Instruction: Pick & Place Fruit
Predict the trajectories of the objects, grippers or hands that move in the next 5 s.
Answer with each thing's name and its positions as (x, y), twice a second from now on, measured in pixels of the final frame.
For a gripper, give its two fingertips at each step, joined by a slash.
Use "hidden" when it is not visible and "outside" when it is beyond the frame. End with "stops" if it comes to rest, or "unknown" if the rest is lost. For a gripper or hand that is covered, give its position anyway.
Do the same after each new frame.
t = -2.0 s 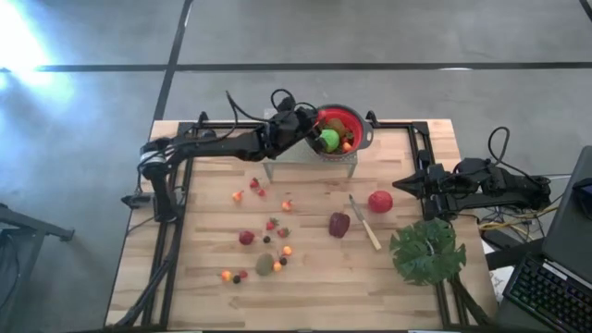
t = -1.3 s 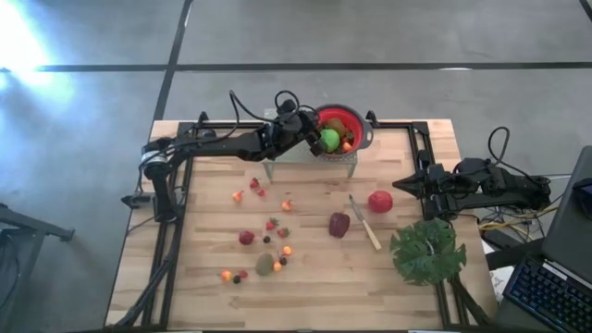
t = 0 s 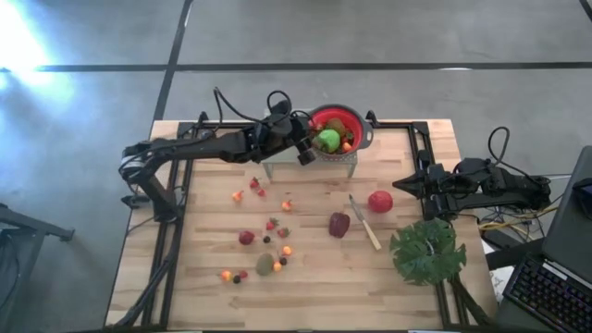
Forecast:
robot's left gripper: (309, 116)/(316, 128) (288, 130)/(294, 142) (261, 151)/(267, 164) (236, 162)/(242, 173) (230, 178)/(236, 188) (233, 185)/(240, 195) (233, 186)/(240, 195) (233, 189)/(240, 198) stops

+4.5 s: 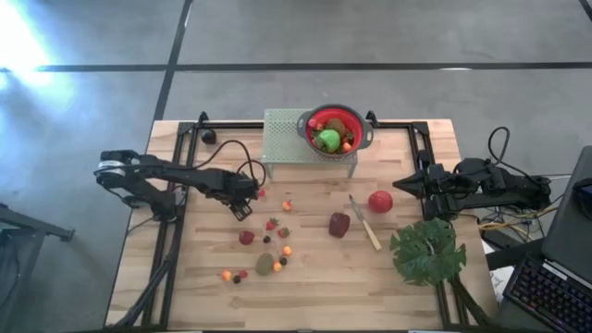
small orange-red fruit: hidden hidden hidden hidden (274, 189) (293, 184) (308, 159) (305, 136) (308, 126) (315, 127) (318, 129)
robot's left gripper: (235, 192)/(240, 200) (236, 192)/(240, 198) (236, 192)/(240, 198) (248, 187)/(252, 194) (267, 185)/(271, 192) (293, 180)/(295, 188) (311, 154)/(314, 162) (300, 125)/(306, 132) (303, 122)/(308, 128) (316, 123)/(321, 129) (316, 123)/(322, 129)

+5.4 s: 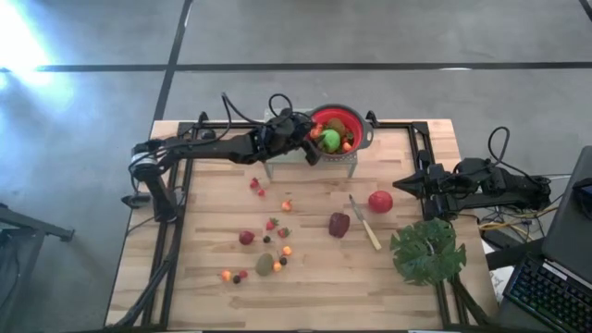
robot's left gripper: (315, 121)/(323, 133) (315, 121)/(324, 135) (299, 112)/(311, 125) (277, 107)/(290, 119) (254, 99)/(269, 110) (231, 97)/(246, 107) (203, 81)/(220, 90) (206, 101)/(224, 108) (197, 112)/(216, 116) (201, 125)/(218, 128) (197, 130)/(214, 134)

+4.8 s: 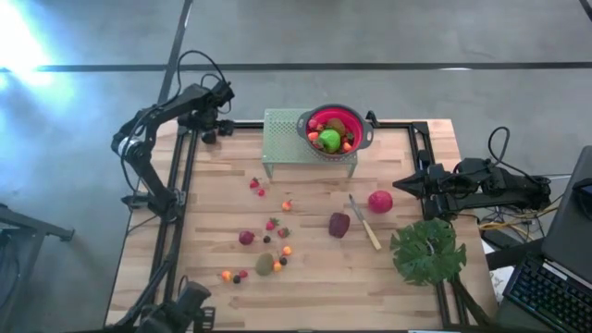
dark plum: (209, 137) (209, 137) (209, 137) (209, 137) (210, 137) (211, 137) (215, 138) (225, 139) (240, 136) (272, 128) (293, 121)
robot's left gripper: (198, 129)/(215, 133) (198, 130)/(215, 133) (200, 134)/(216, 137) (200, 133)/(217, 137) (201, 134)/(217, 137) (201, 134)/(217, 137) (204, 135)/(218, 139) (220, 140)/(233, 142) (239, 136)/(247, 137) (279, 123)/(282, 132) (294, 113)/(299, 125)

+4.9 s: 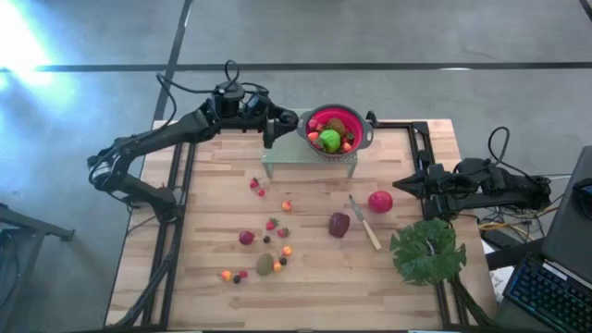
dark plum: (289, 120) (309, 124) (324, 123) (326, 122) (322, 121) stops
robot's left gripper: (291, 111)/(296, 124) (312, 115)/(316, 128) (328, 111)/(332, 125) (328, 114)/(331, 129) (320, 109)/(325, 125) (320, 98)/(329, 120) (315, 109)/(323, 132) (304, 150)/(309, 174) (303, 182)/(305, 208) (299, 202)/(300, 228) (280, 217)/(282, 241)

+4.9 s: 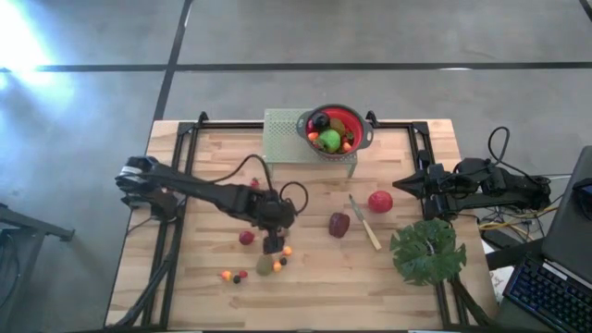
strawberry with green leaves: (283, 232) hidden (283, 232) (283, 232) (283, 232) (283, 232) (283, 232) (284, 233) (284, 233) (294, 232) (309, 230)
robot's left gripper: (282, 214)/(285, 239) (281, 226)/(282, 251) (272, 213)/(281, 235) (262, 212)/(276, 230) (266, 214)/(279, 232) (265, 213)/(276, 229) (267, 214)/(277, 227) (268, 216)/(276, 226) (270, 221)/(275, 227) (292, 230)/(294, 238) (324, 191)/(326, 202)

